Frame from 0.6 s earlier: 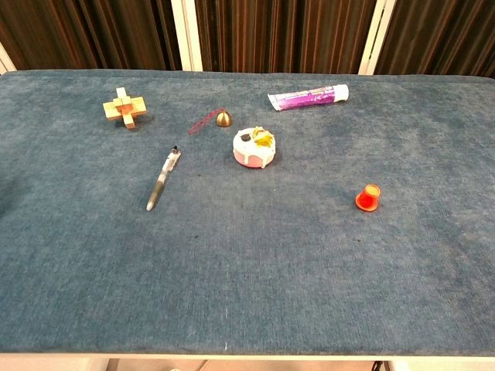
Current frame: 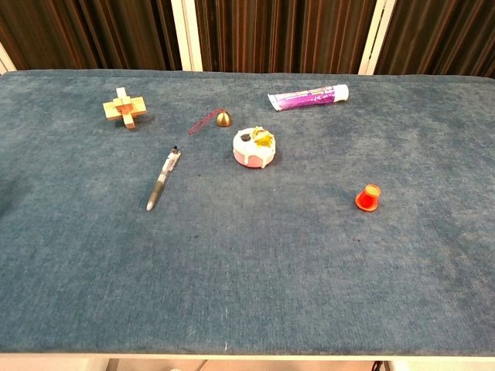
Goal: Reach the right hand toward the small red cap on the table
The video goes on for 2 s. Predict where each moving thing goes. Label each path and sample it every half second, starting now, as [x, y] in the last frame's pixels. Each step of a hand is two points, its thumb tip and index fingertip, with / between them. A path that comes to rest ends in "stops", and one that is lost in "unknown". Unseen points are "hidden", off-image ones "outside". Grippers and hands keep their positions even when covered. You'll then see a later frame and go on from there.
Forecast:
right robot hand: outside [493, 182]/[476, 135] [413, 199]/[388, 158] [385, 203]/[370, 175] [370, 207]/[364, 189]

